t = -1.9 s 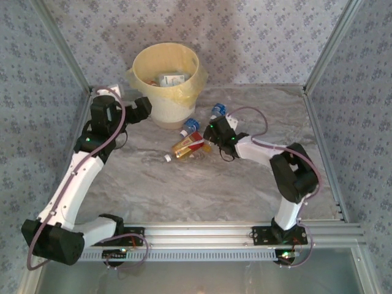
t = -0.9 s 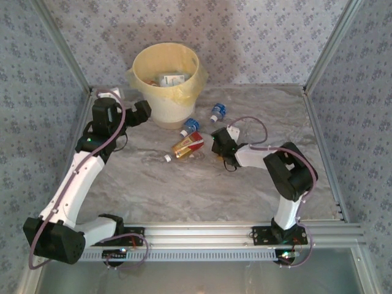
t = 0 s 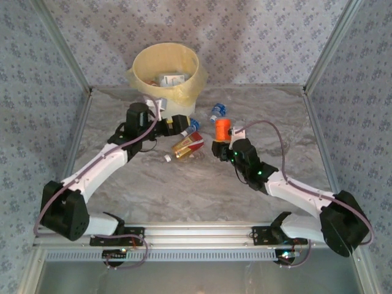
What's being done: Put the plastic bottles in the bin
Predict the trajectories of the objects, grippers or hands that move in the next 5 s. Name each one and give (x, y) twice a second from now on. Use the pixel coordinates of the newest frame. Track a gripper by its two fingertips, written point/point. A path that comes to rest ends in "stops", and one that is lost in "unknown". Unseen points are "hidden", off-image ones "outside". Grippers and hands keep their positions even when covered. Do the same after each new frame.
orange-label bottle: (223, 135) (213, 134) (207, 133) (204, 132) (201, 129) (198, 116) (195, 79) (182, 56) (175, 55) (173, 63) (166, 69)
robot's left gripper: (175, 122)/(189, 119) (202, 121)/(215, 121) (203, 123)/(214, 121) (205, 121)/(213, 120) (201, 119)/(209, 117) (197, 104)/(206, 104) (190, 62)/(201, 63) (174, 38)/(187, 36) (157, 39)/(169, 30) (149, 43)/(166, 27) (160, 51)/(182, 41)
robot's right gripper: (216, 140)/(228, 139) (205, 141)/(215, 138) (197, 138)/(207, 135) (196, 139)/(210, 135) (209, 140)/(226, 135) (233, 132)/(253, 135) (239, 134)/(259, 140) (242, 133)/(261, 140) (243, 134)/(263, 142) stops

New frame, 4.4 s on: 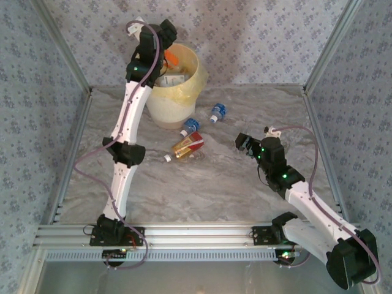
orange-label bottle: (174, 61) (167, 68) (166, 69) (166, 69) (166, 69) (166, 69) (166, 69) (166, 69) hidden hidden hidden
red and gold label bottle: (186, 146) (186, 146) (186, 146) (186, 146) (186, 148) (186, 153) (188, 149) (192, 120) (185, 80) (177, 74) (169, 68)
robot's left gripper: (148, 42)/(165, 25) (155, 48)/(176, 36) (186, 75)/(207, 82) (193, 122)/(207, 137) (188, 135)/(200, 148) (189, 142)/(200, 156) (190, 146)/(198, 156) (193, 111)/(204, 119) (179, 64)/(194, 67) (145, 31)/(162, 32) (153, 43)/(170, 50)
robot's right gripper: (243, 134)/(263, 141) (244, 135)/(263, 142) (249, 137)/(268, 146) (251, 136)/(270, 145) (253, 136)/(272, 145) (253, 137)/(272, 145) (253, 137)/(272, 146) (245, 132)/(264, 137) (242, 127)/(260, 131) stops

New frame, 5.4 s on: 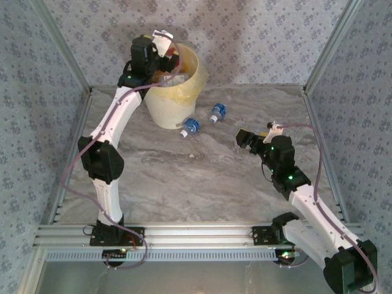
blue-label water bottle: (219, 110) (219, 110) (219, 110) (219, 110) (221, 112) (224, 118) (224, 125) (210, 132) (204, 132) (196, 121) (178, 91)
robot's left gripper: (152, 39)/(174, 51) (165, 49)/(187, 58) (177, 82)/(198, 90) (161, 111)/(182, 114) (151, 116)/(172, 116) (149, 116)/(170, 116) (168, 117)/(186, 115) (195, 119)/(209, 117) (200, 120)/(210, 117) (198, 119)/(207, 116) (175, 87)/(185, 86)
robot's right gripper: (242, 128)/(261, 133) (242, 130)/(261, 135) (238, 130)/(257, 135) (222, 111)/(240, 120) (218, 103)/(232, 112) (221, 109)/(230, 114) (219, 123)/(230, 124) (203, 133)/(213, 130) (196, 135)/(205, 132) (193, 141)/(209, 132) (215, 126)/(234, 119)

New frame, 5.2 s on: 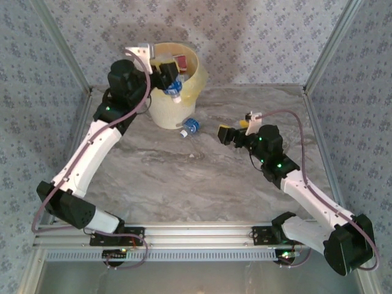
blue-label water bottle: (171, 80) (165, 69) (161, 70) (167, 77) (170, 80) stops
blue-label water bottle: (192, 124) (192, 124) (192, 124) (192, 124) (192, 124) (192, 124) (192, 124) (194, 126) (196, 126) (198, 127) (200, 127)
robot's left gripper: (162, 61)/(174, 62) (160, 48)/(174, 55) (160, 49)/(172, 61) (157, 41)/(175, 60) (164, 55)/(186, 68) (192, 98)/(211, 111) (183, 120)/(202, 131) (179, 129)/(195, 137) (182, 131)/(191, 136) (187, 143)/(194, 147) (190, 126)/(209, 133)
robot's right gripper: (222, 124)/(241, 121) (225, 123)/(245, 123) (226, 124)/(245, 124) (226, 124)/(246, 125) (228, 124)/(248, 126) (237, 124)/(256, 129) (242, 124)/(260, 131) stops

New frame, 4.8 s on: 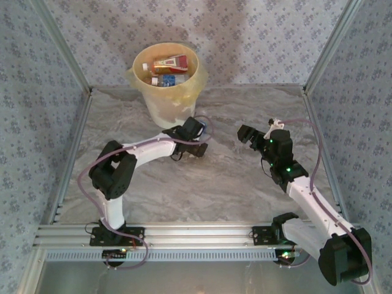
blue-label water bottle: (200, 127) (200, 126) (200, 125) (200, 124) (203, 122) (193, 85) (167, 54) (172, 61) (177, 66) (182, 66) (174, 67)
robot's left gripper: (184, 137)/(202, 146) (191, 126)/(210, 132) (194, 122)/(208, 126) (196, 123)/(207, 126) (200, 121)/(212, 125) (187, 82)/(201, 86) (162, 48)/(178, 50) (164, 50)/(177, 53) (167, 61)/(187, 64) (173, 59)/(192, 61) (163, 68)/(181, 70)
robot's right gripper: (244, 126)/(262, 133) (246, 125)/(263, 133) (247, 127)/(264, 135) (247, 127)/(265, 135) (249, 126)/(266, 134) (250, 125)/(267, 132) stops

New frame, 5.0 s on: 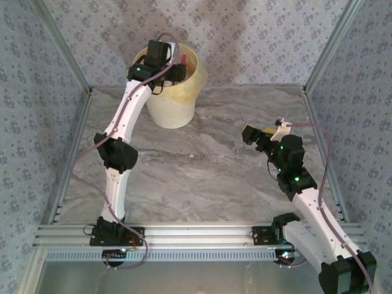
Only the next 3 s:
blue-label water bottle: (174, 67) (170, 67) (176, 69) (179, 71) stops
robot's left gripper: (163, 68)/(181, 70) (158, 62)/(176, 64) (170, 64)/(183, 67) (173, 65)/(189, 70) (145, 61)/(168, 65) (86, 124)/(110, 114) (100, 145)/(121, 140)
robot's right gripper: (248, 124)/(267, 129) (248, 124)/(266, 129) (248, 125)/(266, 129) (247, 125)/(266, 130) (253, 125)/(273, 131) (284, 138)/(307, 148) (280, 143)/(301, 152)

